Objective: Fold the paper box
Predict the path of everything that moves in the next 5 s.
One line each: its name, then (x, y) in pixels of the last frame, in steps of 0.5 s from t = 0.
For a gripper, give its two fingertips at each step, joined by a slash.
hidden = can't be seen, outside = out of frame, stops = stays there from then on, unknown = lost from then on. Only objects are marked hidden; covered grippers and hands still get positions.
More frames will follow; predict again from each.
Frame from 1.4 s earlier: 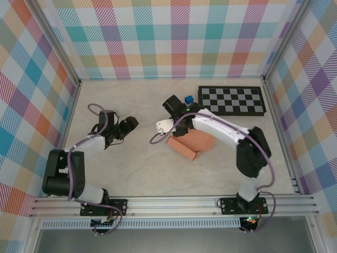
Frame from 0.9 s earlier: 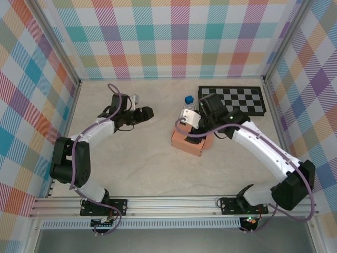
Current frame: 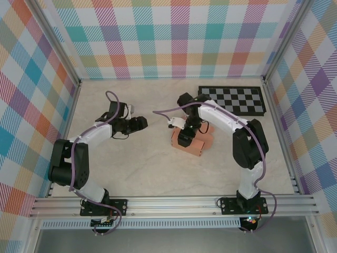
orange paper box: (192, 140) (185, 141) (179, 143) (176, 143) (176, 143) (175, 144) (173, 146) (173, 146) (173, 146) (170, 149) (167, 149)
robot's left gripper: (136, 128)/(146, 125) (133, 129)/(143, 125) (132, 134)/(141, 129) (137, 136)/(149, 140) (142, 137)/(152, 139) (144, 137)/(153, 131) (154, 137)/(160, 124) (151, 138)/(157, 125) (132, 130)/(144, 125) (142, 138)/(152, 145) (145, 142)/(152, 148)
robot's right gripper: (182, 145)/(185, 138) (179, 157)/(179, 154) (179, 154)/(181, 143) (199, 124)/(209, 122) (201, 116)/(205, 122) (201, 119)/(204, 129) (190, 117)/(195, 131) (187, 117)/(193, 131) (193, 127)/(202, 133) (191, 137)/(200, 130) (186, 144)/(192, 135)

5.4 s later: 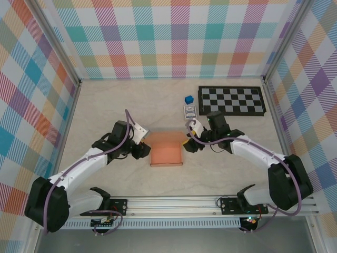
orange paper box: (166, 149) (163, 148) (164, 139) (167, 136) (169, 133) (169, 133) (169, 134) (168, 135) stops
robot's left gripper: (145, 145)/(150, 149) (150, 141)/(153, 142) (153, 135)/(157, 137) (132, 128)/(147, 134) (132, 119)/(145, 119) (142, 120)/(150, 108) (147, 124)/(153, 109) (148, 126)/(154, 112) (155, 129)/(161, 114) (131, 125)/(142, 114) (136, 141)/(147, 144)
robot's right gripper: (182, 145)/(187, 136) (179, 140)/(180, 139) (178, 130)/(179, 129) (183, 124)/(184, 122) (188, 124)/(194, 119) (194, 111)/(203, 121) (186, 112)/(192, 126) (184, 110)/(190, 124) (175, 113)/(181, 128) (194, 108)/(200, 116) (193, 119)/(199, 122)

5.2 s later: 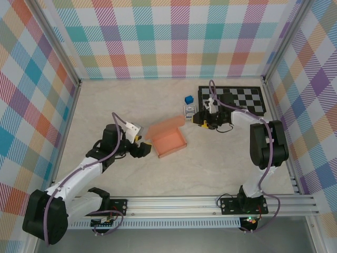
orange paper box: (167, 137) (167, 138) (167, 138) (167, 139) (162, 140) (167, 138) (167, 136) (165, 138) (168, 133) (171, 130) (172, 131)
robot's left gripper: (142, 137)/(152, 145) (147, 132)/(152, 137) (151, 136)/(152, 137) (149, 133)/(149, 133) (148, 131)/(148, 131) (152, 130)/(152, 130) stops
robot's right gripper: (192, 121)/(199, 124) (190, 123)/(198, 125) (188, 126)/(197, 125) (183, 133)/(188, 125) (175, 135)/(177, 132) (176, 132)/(181, 128) (182, 137)/(186, 133) (179, 146)/(182, 139) (182, 148)/(186, 140) (190, 132)/(197, 122) (188, 133)/(194, 123)

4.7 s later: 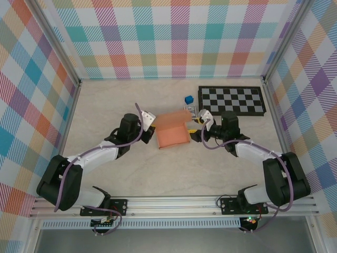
orange paper box: (172, 129) (171, 133) (170, 136) (165, 134) (164, 132) (166, 132) (169, 134) stops
robot's right gripper: (188, 131)/(195, 121) (187, 133)/(191, 124) (184, 133)/(187, 128) (183, 129)/(183, 129) (177, 127)/(178, 127) (177, 130)/(180, 129) (174, 144)/(182, 140) (190, 144)/(201, 138) (200, 111)/(207, 117) (184, 121)/(192, 129) (182, 123)/(187, 131)

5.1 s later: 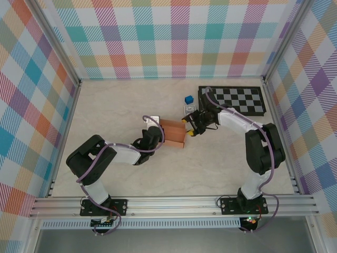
orange paper box: (172, 133) (172, 133) (172, 133) (172, 133) (171, 134) (170, 135) (170, 136) (170, 136) (170, 136) (170, 136) (165, 136)
robot's left gripper: (158, 125)/(159, 125) (155, 131)/(160, 131) (139, 125)/(151, 123) (134, 111)/(149, 106) (141, 124)/(155, 119) (137, 134)/(152, 130) (137, 128)/(152, 127) (146, 122)/(159, 122) (144, 135)/(157, 132) (152, 140)/(160, 136) (155, 137)/(162, 133)
robot's right gripper: (182, 124)/(187, 132) (185, 131)/(189, 137) (190, 123)/(195, 128) (173, 119)/(179, 121) (172, 130)/(179, 130) (171, 136)/(178, 136) (171, 136)/(178, 134) (182, 133)/(197, 129) (181, 132)/(193, 132) (176, 130)/(186, 131) (172, 132)/(177, 134)

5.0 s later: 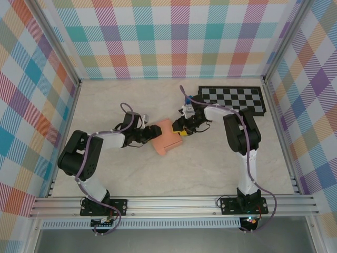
orange paper box: (165, 137) (159, 135) (157, 135) (156, 135) (155, 135) (155, 135) (155, 135) (155, 135) (160, 135) (165, 142) (167, 145)
robot's left gripper: (155, 136)/(162, 133) (149, 132)/(157, 128) (151, 126)/(159, 122) (158, 125)/(167, 121) (156, 124)/(166, 119) (134, 115)/(146, 109) (111, 119)/(123, 111) (109, 125)/(123, 117) (109, 125)/(123, 117) (110, 125)/(123, 117) (112, 130)/(125, 122)
robot's right gripper: (172, 132)/(177, 134) (164, 134)/(168, 137) (160, 132)/(165, 136) (162, 131)/(166, 136) (169, 130)/(175, 135) (171, 118)/(182, 121) (153, 124)/(172, 120) (147, 128)/(163, 124) (154, 131)/(161, 127) (163, 147)/(165, 141) (169, 148)/(167, 140)

